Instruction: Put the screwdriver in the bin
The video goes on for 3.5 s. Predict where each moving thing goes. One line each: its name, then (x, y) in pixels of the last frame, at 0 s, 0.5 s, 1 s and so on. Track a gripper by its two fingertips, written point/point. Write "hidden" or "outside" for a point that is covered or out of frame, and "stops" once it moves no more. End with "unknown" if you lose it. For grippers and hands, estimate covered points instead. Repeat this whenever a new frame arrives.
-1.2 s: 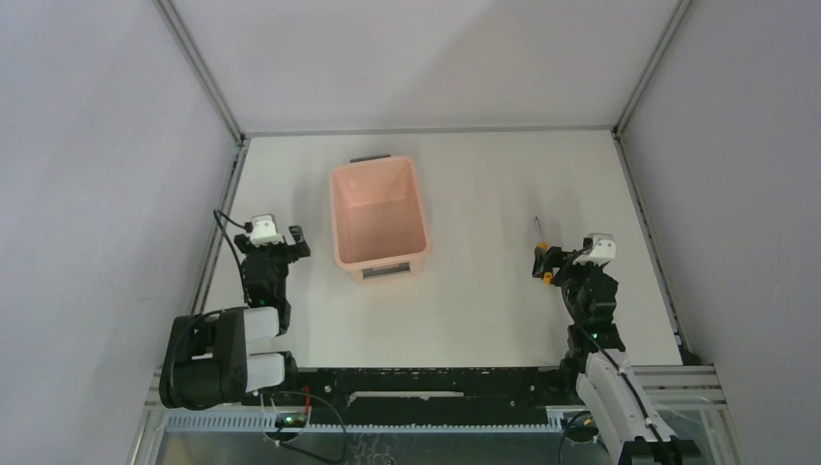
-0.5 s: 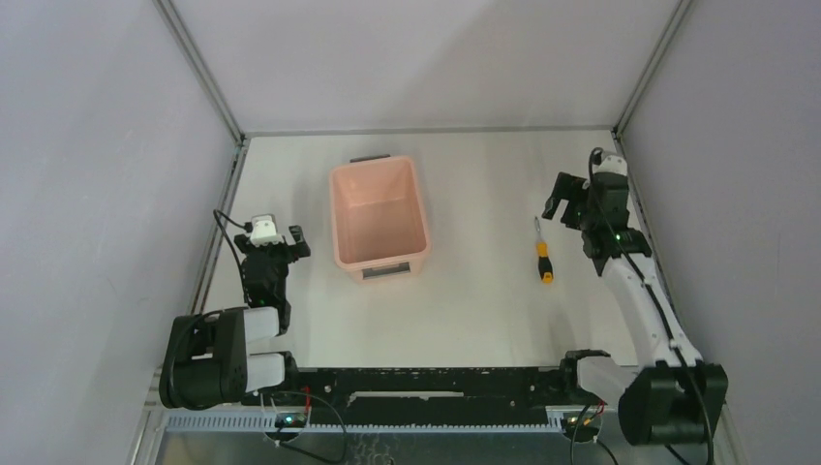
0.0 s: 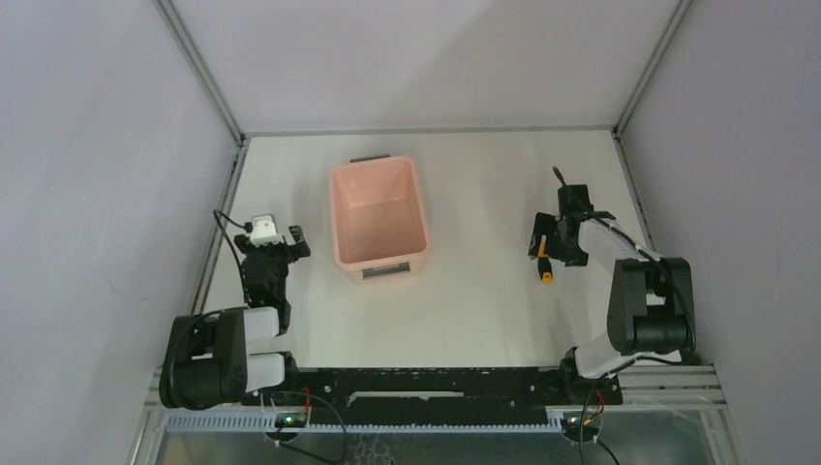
yellow and black screwdriver: (543, 252) (521, 224) (488, 183) (412, 191) (390, 223) (391, 236) stops
right gripper: (532, 254)/(553, 257) (514, 234)/(529, 234) (483, 198)/(497, 197) (410, 205)/(423, 202) (387, 233)/(400, 230) (378, 238)/(399, 235) (434, 204)/(458, 205) (526, 197)/(548, 203)

